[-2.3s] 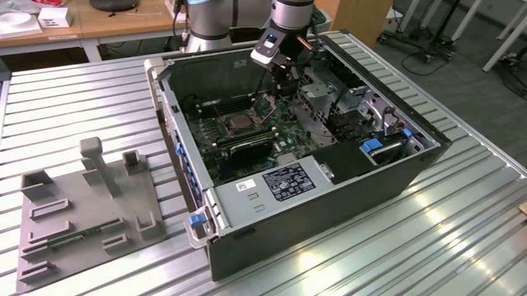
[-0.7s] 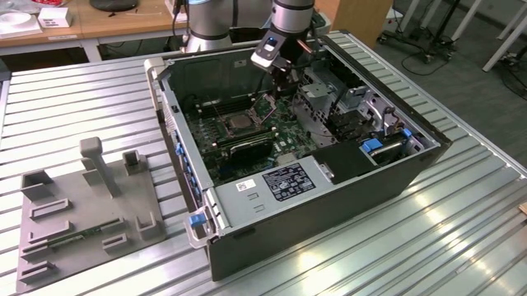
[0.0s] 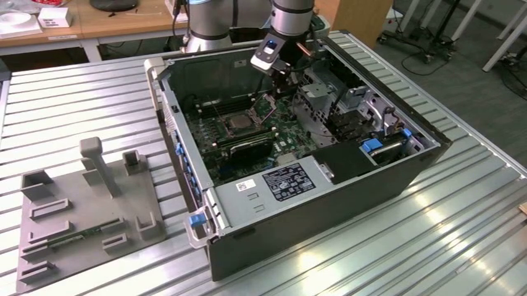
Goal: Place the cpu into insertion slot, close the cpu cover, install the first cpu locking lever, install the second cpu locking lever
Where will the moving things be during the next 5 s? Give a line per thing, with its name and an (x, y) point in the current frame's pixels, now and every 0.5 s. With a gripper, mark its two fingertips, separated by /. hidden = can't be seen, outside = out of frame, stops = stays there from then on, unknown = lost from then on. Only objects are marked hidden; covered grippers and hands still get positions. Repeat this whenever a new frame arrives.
metal CPU cover: (263, 109) (263, 109) (263, 108) (261, 108) (259, 107) (256, 107) (251, 107) (245, 115) (240, 123) stops
gripper: (279, 100)/(279, 100) (278, 101)/(278, 101) (278, 101)/(278, 101) (276, 102)/(276, 102) (271, 103)/(271, 103) (266, 105)/(266, 105) (261, 106)/(261, 106) (259, 107)/(258, 107) (258, 107)/(258, 107) (257, 108)/(257, 108) (252, 110)/(252, 109)

